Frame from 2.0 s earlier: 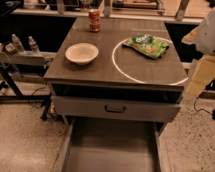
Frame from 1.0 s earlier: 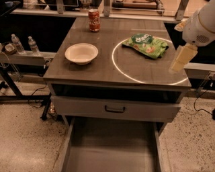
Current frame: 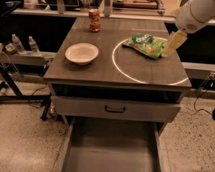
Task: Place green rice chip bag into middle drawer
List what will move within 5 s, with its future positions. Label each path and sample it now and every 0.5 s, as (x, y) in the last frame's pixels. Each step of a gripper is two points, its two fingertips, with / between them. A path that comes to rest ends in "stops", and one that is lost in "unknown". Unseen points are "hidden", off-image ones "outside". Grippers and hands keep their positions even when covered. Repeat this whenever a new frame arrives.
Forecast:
green rice chip bag: (146, 46) (146, 46) (146, 45) (146, 45) (146, 44) (147, 44) (149, 44) (150, 43) (149, 43) (148, 44) (147, 44)
robot gripper: (164, 55)/(172, 13) (159, 56)/(168, 19) (155, 55)/(164, 26) (153, 53)/(160, 33) (150, 51)/(156, 40) (153, 47)/(156, 41) (158, 41)/(159, 38) (159, 39)/(160, 36) (157, 40)/(159, 37) (155, 42)/(157, 36) (150, 47)/(157, 33)

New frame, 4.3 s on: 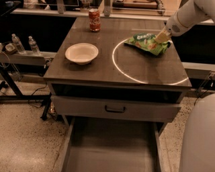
green rice chip bag: (148, 44) (148, 44) (147, 45) (147, 45) (147, 45) (147, 45) (146, 45) (146, 45) (152, 28) (160, 9) (160, 6)
robot gripper: (156, 41)/(158, 37) (152, 46)/(157, 34) (148, 50)/(156, 30) (145, 54)/(155, 29) (145, 55)/(154, 33) (145, 55)/(153, 37) (145, 54)/(152, 40) (145, 53)/(150, 43) (153, 36)/(156, 28) (161, 16)/(163, 8) (161, 13)/(164, 5)

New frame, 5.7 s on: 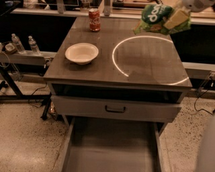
green rice chip bag: (163, 19) (168, 38) (174, 56) (177, 62) (183, 80) (195, 91) (200, 107) (182, 129) (165, 150) (159, 151) (145, 148)
robot gripper: (166, 27)/(168, 18) (172, 45)/(174, 34) (178, 63)/(180, 49) (181, 69)/(183, 55) (189, 87)/(190, 70) (203, 98)/(202, 79) (211, 115)/(208, 95) (194, 136)/(189, 116) (177, 158)/(171, 138) (169, 159)/(164, 139) (153, 156)/(150, 139)

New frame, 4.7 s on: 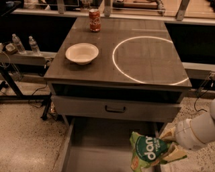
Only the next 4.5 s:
green rice chip bag: (155, 151) (140, 147) (132, 144) (129, 145) (128, 145) (128, 145) (129, 146) stops
robot gripper: (164, 159)/(159, 140) (147, 154)/(145, 138) (138, 151)/(138, 137) (135, 152)/(135, 138) (133, 152)/(134, 138) (134, 153)/(136, 136) (142, 161)/(143, 132) (153, 167)/(154, 130) (178, 170)/(181, 129) (194, 165)/(203, 120)

